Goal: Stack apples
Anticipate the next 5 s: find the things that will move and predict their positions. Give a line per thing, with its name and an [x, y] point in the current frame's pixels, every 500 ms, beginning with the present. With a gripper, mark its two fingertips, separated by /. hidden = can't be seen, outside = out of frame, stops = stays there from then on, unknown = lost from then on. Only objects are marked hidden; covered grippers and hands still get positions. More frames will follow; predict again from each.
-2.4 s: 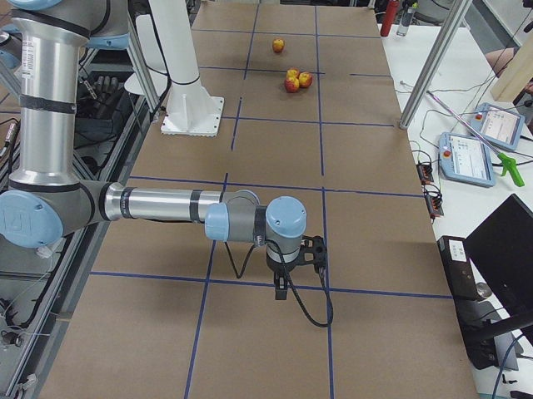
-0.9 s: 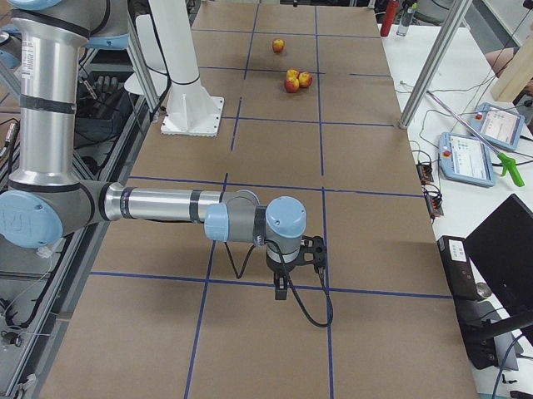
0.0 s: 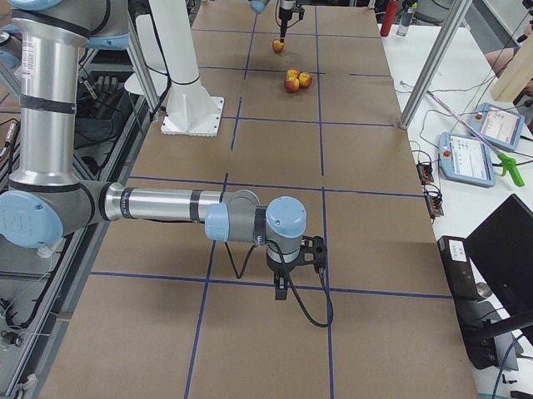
yellow-red apple: [278, 46] [278, 46] [278, 46] [279, 46] [284, 51] [289, 58] [295, 64] [297, 67] stops
right gripper: [281, 43]/[283, 37] [279, 46]/[281, 41] [278, 48]/[280, 42] [277, 50]/[280, 44] [282, 55]/[284, 49] [289, 62]/[289, 57] [296, 69]/[294, 64] stops

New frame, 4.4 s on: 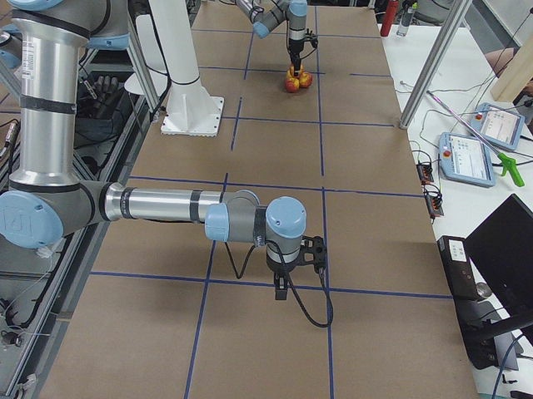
right gripper: [297, 75]/[295, 68] [297, 72]/[295, 66] [297, 70]/[296, 63] [298, 54]/[296, 48] [298, 34]/[297, 29] outside outside outside outside outside outside

